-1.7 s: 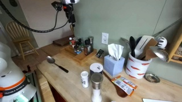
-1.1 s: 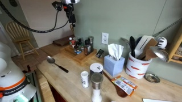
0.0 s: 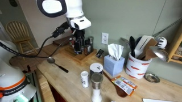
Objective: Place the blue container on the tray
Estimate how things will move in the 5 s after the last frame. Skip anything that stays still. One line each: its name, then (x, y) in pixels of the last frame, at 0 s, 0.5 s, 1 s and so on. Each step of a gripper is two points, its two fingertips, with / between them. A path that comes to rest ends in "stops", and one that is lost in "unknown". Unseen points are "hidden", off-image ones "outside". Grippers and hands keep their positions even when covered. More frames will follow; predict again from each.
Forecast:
dark blue salt container: (96, 74) (96, 74) (96, 74) (96, 74) (96, 74) (96, 74) (96, 74) (97, 74) (94, 68) (91, 63) (88, 57)
gripper: (81, 54)/(83, 46) (81, 54)/(83, 46) (81, 59)/(86, 52) (83, 65)/(90, 58) (86, 68)/(94, 62) (89, 72)/(97, 64) (92, 74)/(100, 66) (94, 74)/(101, 67) (94, 74)/(100, 67) (92, 66)/(97, 59) (87, 54)/(89, 49)

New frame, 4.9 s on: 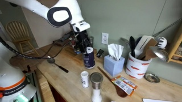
dark blue salt container: (89, 58) (84, 53) (80, 47) (80, 49) (81, 50) (81, 50) (82, 51) stops
gripper: (87, 56)/(90, 50) (84, 45)/(84, 41) (80, 45)/(79, 40) (80, 47)/(79, 43) (83, 49)/(81, 44) (82, 49)/(81, 44) (83, 49)/(82, 45) (83, 50)/(82, 46) (84, 49)/(83, 45) (85, 49)/(84, 45) (86, 48)/(84, 45)

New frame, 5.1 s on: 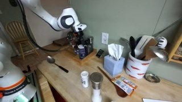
gripper: (86, 48)/(84, 45) (82, 48)/(80, 45) (77, 48)/(76, 44) (76, 52)/(73, 48) (79, 57)/(75, 54) (79, 56)/(78, 55) (79, 55)/(79, 55) (78, 57)/(78, 57) (76, 55)/(75, 54) (74, 50)/(72, 45) (72, 47)/(69, 41)

